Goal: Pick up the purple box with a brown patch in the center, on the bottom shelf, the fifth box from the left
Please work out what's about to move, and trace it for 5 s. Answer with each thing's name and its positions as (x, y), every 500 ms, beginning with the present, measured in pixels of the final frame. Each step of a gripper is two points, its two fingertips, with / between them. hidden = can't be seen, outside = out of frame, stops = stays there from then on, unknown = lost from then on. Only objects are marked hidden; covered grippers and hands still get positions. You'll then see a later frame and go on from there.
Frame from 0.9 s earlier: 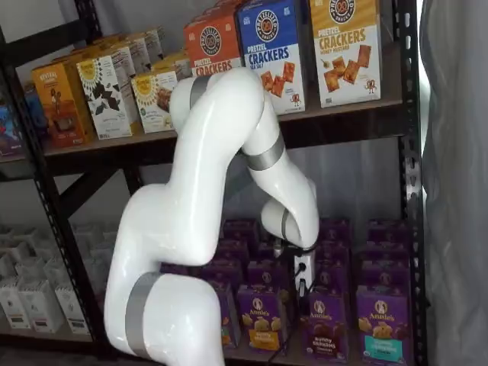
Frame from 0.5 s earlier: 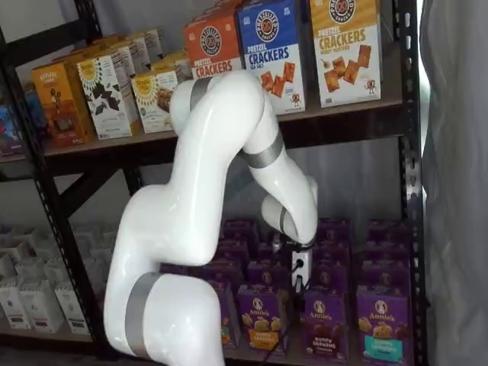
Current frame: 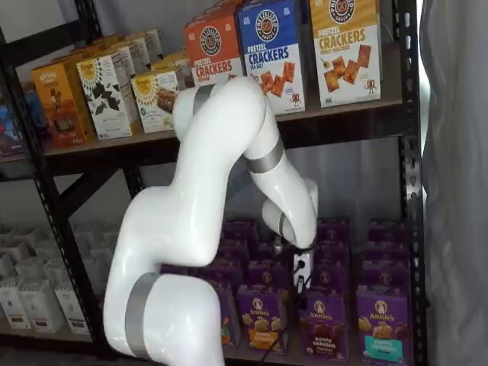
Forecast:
purple box with brown patch: (324, 325) (324, 325) (324, 325) (324, 325) (324, 325) (324, 325) (323, 325) (323, 325) (321, 325) (315, 328) (306, 331)
gripper: (301, 305)/(305, 279) (307, 308)/(310, 282) (311, 310)/(314, 285) (315, 315)/(317, 290) (315, 315)/(317, 293) (315, 313)/(317, 295) (315, 311)/(316, 299) (314, 312)/(315, 300) (314, 312)/(315, 302) (307, 314)/(308, 304) (298, 313)/(299, 303)

